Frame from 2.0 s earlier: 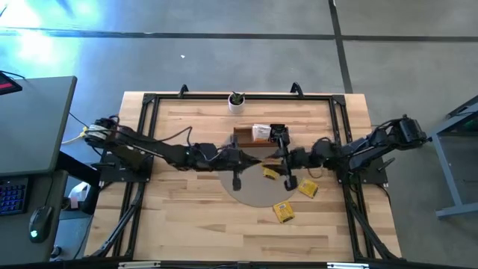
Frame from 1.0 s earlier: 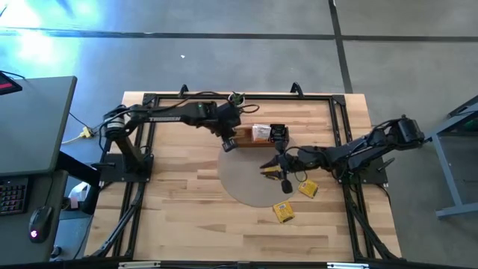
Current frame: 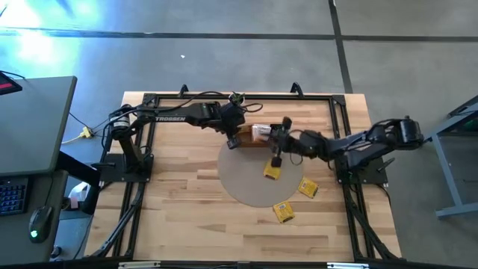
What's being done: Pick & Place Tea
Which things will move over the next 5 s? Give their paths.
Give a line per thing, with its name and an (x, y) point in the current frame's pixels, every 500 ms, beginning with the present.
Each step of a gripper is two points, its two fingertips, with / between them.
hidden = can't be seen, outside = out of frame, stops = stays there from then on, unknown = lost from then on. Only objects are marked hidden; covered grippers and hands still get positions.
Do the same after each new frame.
yellow tea packet: (243, 130) (243, 131) hidden (243, 132) (243, 132) (243, 132) (241, 131) (239, 126) (240, 126) (229, 138) (238, 137)
wooden tea box: (261, 137) (261, 137) (261, 137) (261, 137) (261, 137) (261, 137) (260, 135) (258, 131) (258, 130) (248, 137) (256, 140)
robot's left gripper: (238, 130)/(238, 130) (237, 129)/(238, 131) (235, 127)/(236, 130) (236, 137)/(237, 139) (237, 162)/(238, 165) (247, 162)/(248, 164) (253, 159)/(254, 161) (256, 160)/(258, 162) (255, 162)/(257, 164) (252, 171)/(253, 173) (253, 171)/(254, 173)
robot's right gripper: (258, 141)/(260, 137) (245, 130)/(246, 126) (241, 127)/(242, 123) (274, 156)/(274, 152) (280, 188)/(278, 181) (280, 179)/(278, 172) (278, 177)/(276, 171) (274, 173)/(272, 166) (276, 170)/(275, 166) (277, 174)/(275, 169) (273, 186)/(272, 181)

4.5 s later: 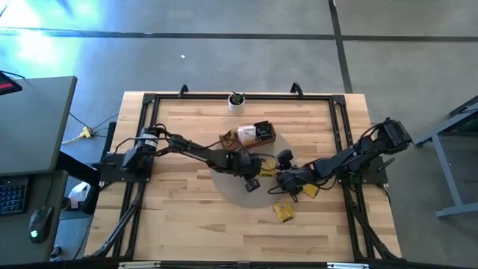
yellow tea packet: (229, 138) (238, 137) (247, 135) (256, 134) (255, 134) (255, 133) (258, 133) (258, 135) stops
yellow tea packet: (267, 167) (267, 171) (267, 175) (267, 179) (265, 179) (263, 178) (264, 179) (265, 180) (266, 183) (268, 179) (270, 159)
wooden tea box: (248, 137) (256, 140) (265, 142) (273, 144) (273, 145) stops
robot's left gripper: (252, 171)/(253, 173) (253, 171)/(254, 173) (253, 171)/(254, 173) (255, 173)/(256, 176) (254, 170)/(255, 172) (256, 173)/(258, 175) (253, 172)/(255, 174) (257, 178)/(258, 180) (258, 180)/(259, 183) (257, 179)/(258, 182) (249, 157)/(250, 160)
robot's right gripper: (277, 174)/(275, 169) (273, 186)/(272, 181) (273, 186)/(271, 181) (271, 184)/(269, 179) (273, 189)/(271, 184) (271, 188)/(269, 183) (270, 188)/(268, 183) (269, 186)/(267, 181) (268, 187)/(266, 183) (267, 188)/(267, 188) (268, 151)/(268, 151)

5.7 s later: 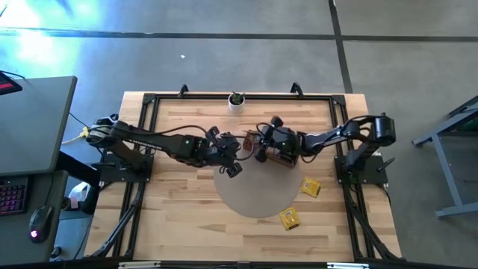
yellow tea packet: (310, 188) (310, 188) (310, 188) (310, 188) (310, 188) hidden hidden hidden hidden (289, 201) (288, 200)
robot's left gripper: (237, 146)/(239, 148) (236, 146)/(237, 149) (235, 146)/(236, 149) (236, 147)/(238, 150) (236, 148)/(238, 150) (235, 147)/(237, 150) (237, 151)/(238, 154) (248, 159)/(249, 162) (258, 172)/(258, 175) (261, 173)/(262, 176) (271, 195)/(271, 198)
robot's right gripper: (252, 134)/(252, 134) (251, 134)/(253, 129) (259, 137)/(261, 132) (257, 143)/(257, 143) (255, 140)/(255, 139) (254, 150)/(254, 150) (287, 193)/(286, 191) (307, 196)/(308, 188) (311, 197)/(313, 189) (291, 206)/(291, 198) (300, 194)/(302, 189)

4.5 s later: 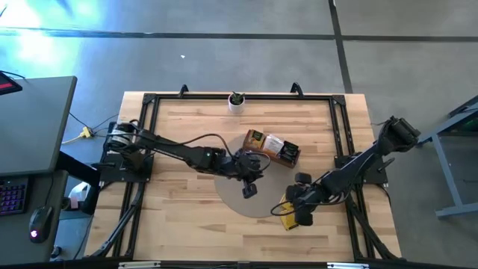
yellow tea packet: (289, 201) (288, 200) (287, 201) (285, 203) (282, 205) (281, 206) (281, 205) (282, 208) (280, 206) (274, 199) hidden
robot's left gripper: (261, 173)/(262, 176) (271, 195)/(271, 198) (285, 201)/(284, 204) (285, 198)/(284, 201) (280, 202)/(280, 204) (277, 195)/(277, 198) (276, 200)/(277, 203) (277, 203)/(277, 206) (276, 202)/(276, 204) (268, 186)/(268, 189) (246, 182)/(247, 186)
robot's right gripper: (291, 206)/(291, 198) (300, 194)/(302, 189) (298, 196)/(300, 192) (291, 205)/(292, 201) (289, 212)/(289, 207) (288, 223)/(285, 217) (284, 214)/(282, 209) (284, 215)/(283, 210) (283, 212)/(283, 211) (274, 191)/(274, 191) (256, 150)/(256, 150)

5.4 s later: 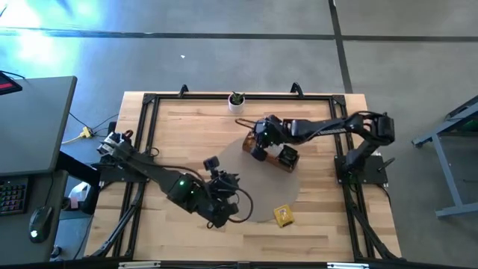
yellow tea packet: (284, 216) (284, 216) (284, 216) (284, 216) (284, 216) (283, 214) (282, 211) (282, 209) (282, 208) (280, 202) (269, 172)
robot's left gripper: (239, 174)/(240, 178) (234, 170)/(235, 173) (234, 170)/(235, 173) (246, 176)/(247, 179) (280, 191)/(280, 194) (276, 191)/(277, 194) (275, 202)/(276, 205) (275, 202)/(276, 204) (275, 202)/(275, 205) (274, 202)/(274, 204) (264, 184)/(265, 187)
robot's right gripper: (255, 139)/(255, 139) (254, 141)/(255, 138) (260, 143)/(263, 137) (286, 210)/(285, 202) (292, 228)/(289, 221) (290, 223)/(287, 217) (286, 214)/(283, 208) (283, 211)/(281, 205) (282, 211)/(282, 208) (283, 212)/(283, 211) (275, 187)/(275, 187)

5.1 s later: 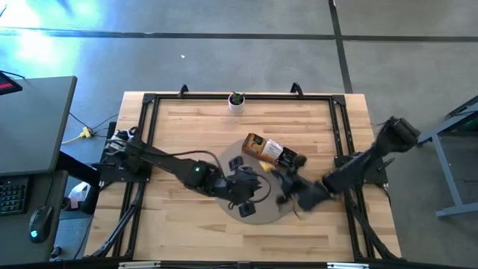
yellow tea packet: (267, 166) (258, 140) stops
robot's left gripper: (262, 182)/(263, 186) (254, 180)/(255, 184) (253, 178)/(254, 182) (248, 174)/(249, 178) (200, 145)/(202, 148) (169, 137)/(171, 139) (187, 156)/(188, 159) (188, 162)/(188, 165) stops
robot's right gripper: (272, 173)/(272, 173) (257, 142)/(257, 142) (255, 147)/(256, 145) (262, 144)/(264, 138) (300, 142)/(301, 136) (317, 141)/(318, 136) (313, 139)/(314, 135) (300, 150)/(300, 146) (298, 155)/(299, 151) stops

